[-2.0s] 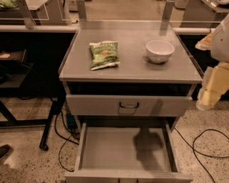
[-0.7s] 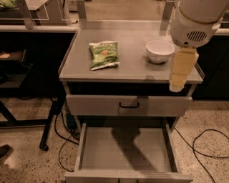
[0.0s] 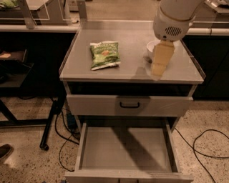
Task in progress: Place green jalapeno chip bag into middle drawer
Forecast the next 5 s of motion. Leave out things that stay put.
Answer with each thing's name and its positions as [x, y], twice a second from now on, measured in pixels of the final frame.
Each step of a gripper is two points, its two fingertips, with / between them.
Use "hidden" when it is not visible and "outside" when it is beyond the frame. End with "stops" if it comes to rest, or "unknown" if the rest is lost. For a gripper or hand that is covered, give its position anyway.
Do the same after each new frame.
robot gripper: [156, 78]/[155, 34] [143, 69]/[145, 34] [140, 68]/[143, 34] [137, 68]/[141, 35] [130, 66]/[134, 36] [124, 63]/[128, 36] [118, 63]/[123, 37] [116, 64]/[120, 39] [114, 64]/[117, 41] [112, 66]/[115, 43] [112, 64]/[115, 45]

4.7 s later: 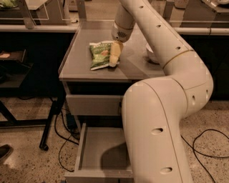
green jalapeno chip bag: [104, 55] [104, 55] [105, 53] [105, 50] [106, 50] [103, 46] [101, 45] [99, 45] [102, 47] [108, 55] [112, 70]
robot gripper: [112, 66]/[115, 43] [112, 63]/[114, 46] [112, 60]/[114, 50] [113, 56]/[113, 53] [113, 56]/[113, 53] [111, 49]/[111, 45] [109, 46]/[109, 42] [108, 46]/[107, 41] [111, 48]/[111, 43] [117, 56]/[116, 51] [121, 72]/[120, 66]

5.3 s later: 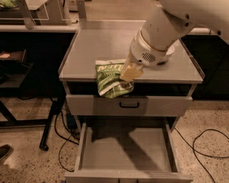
green jalapeno chip bag: [114, 78] [120, 96] [126, 120] [127, 129] [129, 139] [130, 145] [128, 145] [126, 145] [125, 145] [125, 147] [126, 150]
robot gripper: [123, 80]/[122, 74] [128, 97]/[127, 92] [133, 122]/[132, 116] [135, 132]/[134, 126] [136, 142]/[136, 137] [137, 149]/[136, 144] [136, 149]/[135, 144] [132, 148]/[132, 144] [131, 149]/[130, 145] [131, 151]/[131, 147] [132, 154]/[131, 150]

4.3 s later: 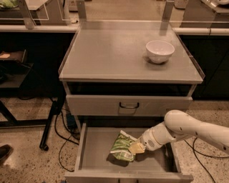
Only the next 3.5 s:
green jalapeno chip bag: [125, 147] [126, 149] [127, 152] [128, 154] stops
robot gripper: [131, 150]/[130, 146] [132, 153]/[131, 149] [132, 156]/[132, 152] [133, 158]/[132, 154] [132, 159]/[131, 155] [132, 159]/[131, 155] [130, 163]/[131, 151] [128, 167]/[132, 147]

